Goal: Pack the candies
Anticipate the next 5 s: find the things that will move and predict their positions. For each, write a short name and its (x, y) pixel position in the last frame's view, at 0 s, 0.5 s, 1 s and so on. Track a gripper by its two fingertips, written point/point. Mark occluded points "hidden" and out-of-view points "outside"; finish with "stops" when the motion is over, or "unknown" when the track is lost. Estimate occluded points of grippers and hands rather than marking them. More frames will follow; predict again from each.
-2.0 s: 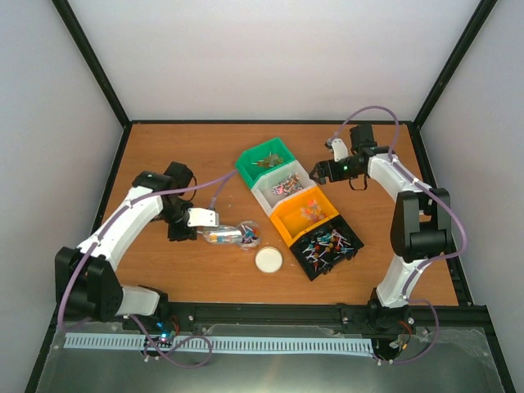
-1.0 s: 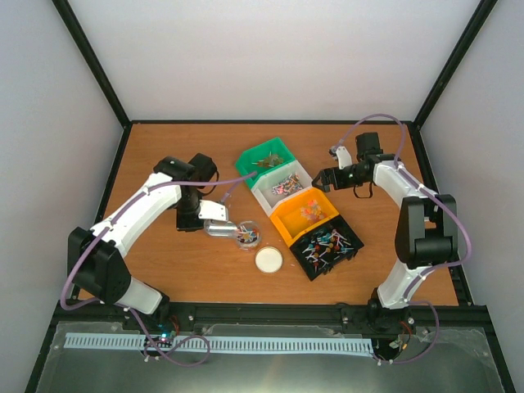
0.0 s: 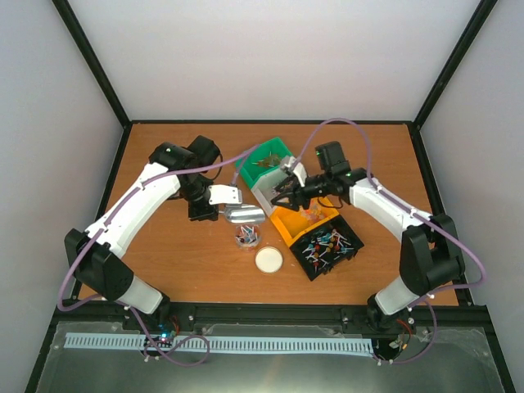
metal scoop: (242, 214) (248, 215) (250, 215) (253, 213) (254, 212) (255, 211) (241, 195) (237, 173) (241, 170) stops
robot's left gripper: (216, 217)/(216, 220) (222, 220)/(222, 222) (223, 220)/(223, 224) (229, 207)/(230, 217) (231, 207)/(232, 215) (232, 209)/(232, 211) (225, 194)/(226, 196) (225, 169)/(226, 171) (233, 164)/(234, 166) (234, 167)/(235, 168) (238, 168)/(238, 170)
robot's right gripper: (272, 202)/(277, 190) (251, 213)/(252, 201) (248, 210)/(248, 209) (252, 206)/(252, 205) (253, 205)/(253, 204) (254, 207)/(254, 200) (279, 182)/(291, 168) (291, 183)/(308, 171) (294, 182)/(306, 174) (292, 182)/(299, 177) (291, 183)/(296, 179)

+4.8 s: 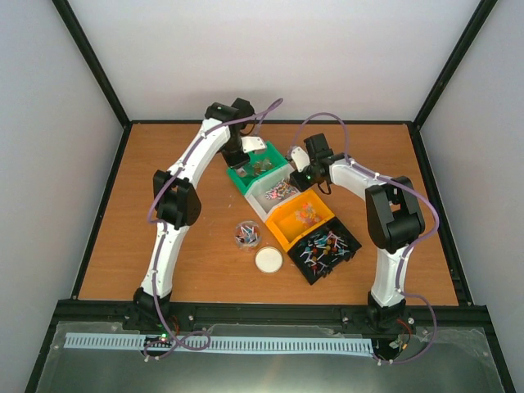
metal scoop: (241, 171) (247, 170) (254, 172) (258, 173) (259, 174) (254, 172) (245, 166) (236, 169) (234, 175) (238, 175) (246, 175)
robot's left gripper: (237, 167)/(238, 168) (239, 169)/(240, 170) (243, 168)/(244, 169) (252, 173)/(252, 174) (251, 178)/(252, 179) (244, 178)/(245, 179) (235, 172)/(236, 173) (224, 166)/(225, 168) (227, 170)/(228, 172) (231, 170)/(232, 172) (238, 175)/(239, 176)

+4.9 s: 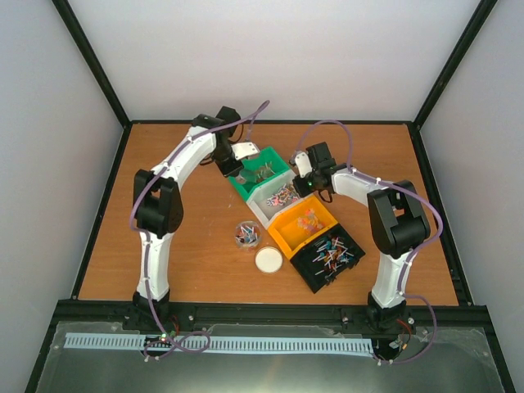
metal scoop: (245, 175) (258, 174) (261, 178) (256, 180) (251, 179) (250, 175) (239, 199) (228, 221) (225, 229) (221, 228) (234, 209)
robot's left gripper: (237, 175)/(238, 177) (254, 176)/(255, 177) (253, 181)/(254, 182) (243, 185)/(244, 186) (237, 187)/(238, 188) (232, 181)/(233, 182) (217, 198)/(217, 200) (206, 225)/(207, 227) (203, 229)/(203, 231) (204, 228)/(204, 230) (215, 209)/(216, 211)
robot's right gripper: (294, 185)/(296, 185) (296, 185)/(298, 184) (297, 185)/(298, 185) (297, 187)/(298, 186) (298, 187)/(300, 187) (299, 187)/(300, 187) (293, 188)/(303, 183) (293, 185)/(308, 178) (300, 182)/(317, 173) (302, 188)/(319, 179) (306, 192)/(321, 184)

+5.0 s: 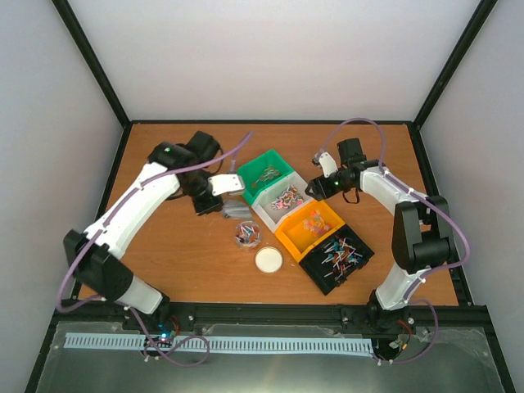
metal scoop: (234, 209) (250, 208) (262, 206) (270, 203) (281, 200) (284, 198) (286, 197) (285, 198) (284, 199) (281, 199) (277, 196)
green candy bin: (263, 175) (263, 175) (263, 175) (264, 175) (266, 173) (270, 170) (272, 168) (271, 168) (268, 169) stops
robot's left gripper: (219, 207)/(220, 210) (254, 198)/(255, 199) (257, 201)/(258, 202) (261, 201)/(262, 203) (274, 198)/(276, 200) (278, 202)/(279, 203) (280, 200)/(280, 202) (280, 202)/(281, 203) (272, 205)/(273, 207) (267, 205)/(268, 207) (263, 200)/(264, 201)
robot's right gripper: (307, 192)/(321, 185) (309, 192)/(317, 189) (308, 194)/(314, 191) (309, 192)/(310, 191) (313, 188)/(314, 188) stops

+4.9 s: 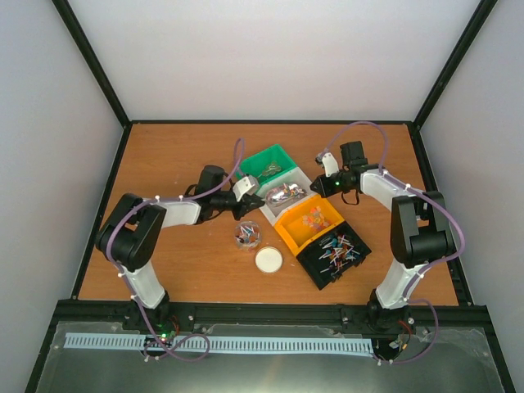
metal scoop: (279, 196) (262, 194) (244, 200) (230, 222) (226, 232) (226, 231) (227, 228) (217, 215) (208, 203) (206, 195) (210, 193)
robot's left gripper: (263, 201)/(264, 202) (253, 194)/(254, 196) (219, 207)/(220, 209) (208, 231)/(208, 233) (202, 233)/(203, 235) (204, 230)/(205, 232) (213, 226)/(213, 228) (208, 223)/(209, 225) (192, 212)/(193, 214) (194, 200)/(196, 201) (199, 198)/(203, 201)
robot's right gripper: (313, 188)/(314, 187) (313, 188)/(316, 187) (313, 190)/(325, 186) (311, 193)/(332, 186) (313, 187)/(334, 180) (319, 184)/(341, 178) (324, 182)/(345, 177) (325, 181)/(346, 177) (324, 182)/(345, 178) (322, 181)/(339, 174) (304, 202)/(315, 187)

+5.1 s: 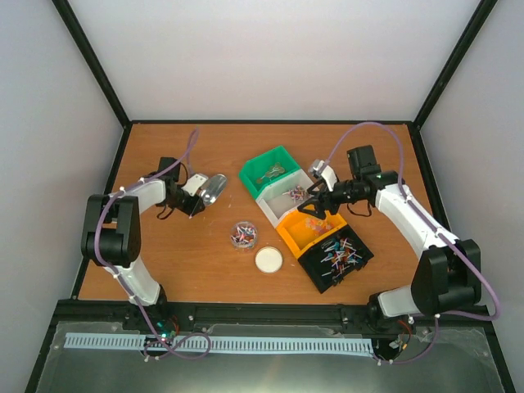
round gold jar lid: (269, 260) (269, 260) (269, 260) (268, 258) (265, 256) (269, 228) (274, 225) (280, 224) (277, 220) (272, 217) (264, 218)
robot's left gripper: (198, 205)/(203, 208) (191, 195)/(208, 204) (184, 170)/(207, 183) (182, 164)/(207, 177) (191, 177)/(210, 197) (233, 194)/(234, 230) (266, 205)/(260, 236) (270, 213)/(269, 222) (268, 217)/(267, 221) (254, 216)/(253, 219) (248, 217)/(249, 220)
robot's right gripper: (299, 209)/(308, 192) (279, 242)/(283, 226) (271, 249)/(273, 239) (269, 248)/(270, 245) (268, 239)/(268, 238) (270, 216)/(270, 215) (272, 216)/(272, 216) (272, 219)/(271, 219) (276, 216)/(271, 212) (309, 195)/(303, 187) (310, 184)/(305, 182)

